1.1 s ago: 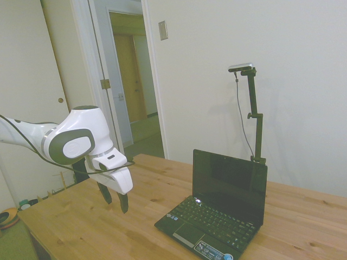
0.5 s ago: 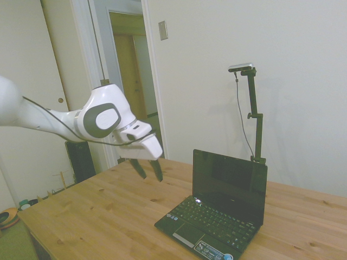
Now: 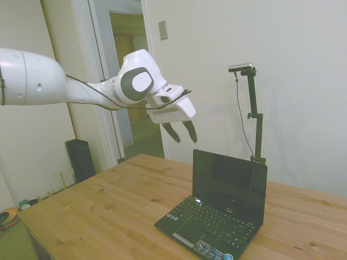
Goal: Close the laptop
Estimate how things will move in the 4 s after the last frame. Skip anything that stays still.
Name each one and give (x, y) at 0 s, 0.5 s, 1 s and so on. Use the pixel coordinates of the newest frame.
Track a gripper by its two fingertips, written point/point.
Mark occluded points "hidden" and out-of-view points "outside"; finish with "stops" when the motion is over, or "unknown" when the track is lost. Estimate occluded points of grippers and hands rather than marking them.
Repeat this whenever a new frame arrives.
black laptop: (218, 206) (218, 206) (218, 206) (218, 206) (217, 206) (216, 206) (214, 208) (210, 216) (208, 225)
gripper: (194, 140)/(179, 140) (220, 132)/(204, 131) (234, 147)/(217, 143) (235, 151)/(221, 147) (234, 158)/(224, 155) (218, 158)/(218, 158) (206, 161)/(206, 161) (196, 178)/(196, 178) (189, 205)/(189, 205)

